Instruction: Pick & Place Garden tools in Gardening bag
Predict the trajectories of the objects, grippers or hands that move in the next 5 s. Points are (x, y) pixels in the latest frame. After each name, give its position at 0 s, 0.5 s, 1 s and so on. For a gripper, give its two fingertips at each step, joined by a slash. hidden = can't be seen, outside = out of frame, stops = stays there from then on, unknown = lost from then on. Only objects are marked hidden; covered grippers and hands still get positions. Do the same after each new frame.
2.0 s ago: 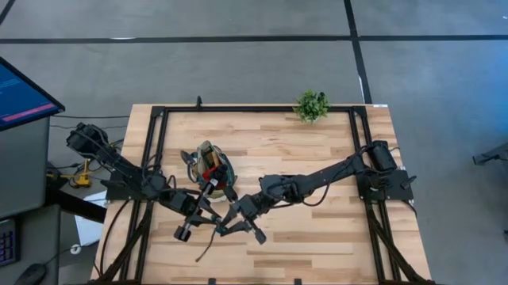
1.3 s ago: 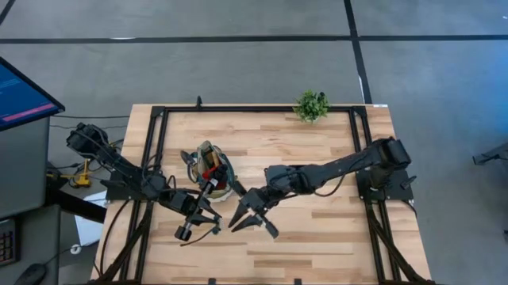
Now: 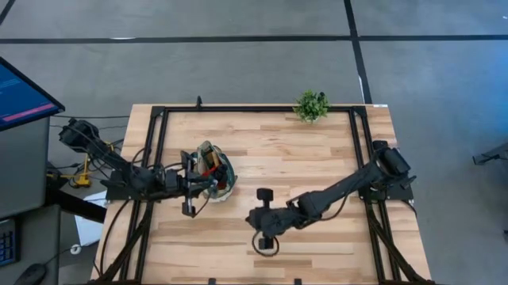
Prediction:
teal garden tool with black strap: (206, 197) (211, 196) (216, 195) (220, 193) (219, 190) (220, 191) (220, 192) (220, 192) (218, 192) stops
robot's left gripper: (214, 179)/(214, 181) (218, 173)/(219, 175) (219, 180)/(220, 181) (217, 180)/(218, 181) (214, 175)/(216, 178) (212, 173)/(214, 178) (199, 187)/(199, 187) (188, 203)/(188, 203) stops
robot's right gripper: (246, 220)/(246, 220) (248, 223)/(248, 223) (247, 219)/(247, 219) (246, 219)/(246, 219) (246, 219)/(246, 219) (241, 230)/(241, 230) (223, 228)/(223, 228) (231, 203)/(231, 203) (221, 198)/(221, 198) (216, 205)/(218, 200) (220, 194)/(223, 189)

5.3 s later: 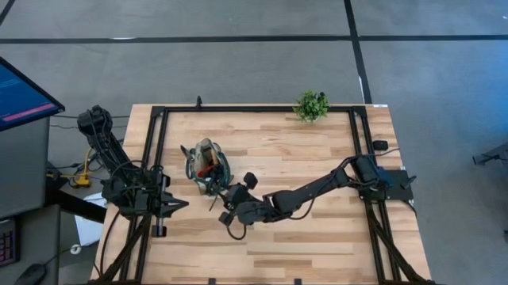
robot's right gripper: (218, 190)/(222, 185) (214, 195)/(217, 189) (217, 199)/(220, 193) (223, 204)/(225, 199) (221, 198)/(227, 187) (217, 195)/(221, 186) (219, 188)/(223, 181) (218, 186)/(221, 181) (215, 182)/(215, 182) (217, 191)/(217, 191) (219, 200)/(219, 200)

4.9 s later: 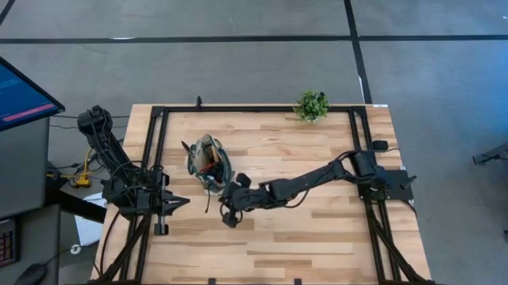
robot's left gripper: (189, 200)/(189, 201) (189, 200)/(189, 200) (184, 199)/(184, 199) (186, 184)/(186, 184) (208, 185)/(208, 185) (220, 164)/(220, 165) (201, 153)/(201, 153) (182, 139)/(182, 139) (174, 138)/(174, 139) (174, 139)/(174, 139) (175, 143)/(175, 143)
robot's right gripper: (219, 200)/(219, 200) (217, 200)/(217, 200) (226, 187)/(226, 187) (241, 185)/(241, 185) (249, 190)/(249, 190) (270, 181)/(270, 181) (292, 162)/(292, 162) (312, 148)/(312, 148) (327, 149)/(327, 149) (341, 147)/(341, 147) (336, 156)/(336, 156)

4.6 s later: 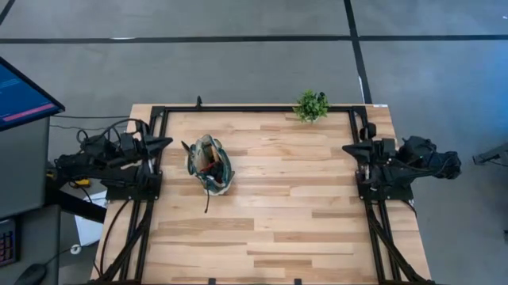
robot's left gripper: (174, 139)/(174, 139) (175, 144)/(175, 144) (175, 145)/(175, 145) (175, 148)/(175, 148) (181, 163)/(181, 163) (194, 175)/(194, 175) (198, 178)/(198, 178) stops
robot's right gripper: (342, 147)/(342, 147) (332, 158)/(332, 158) (322, 169)/(322, 169) (320, 181)/(320, 181) stops

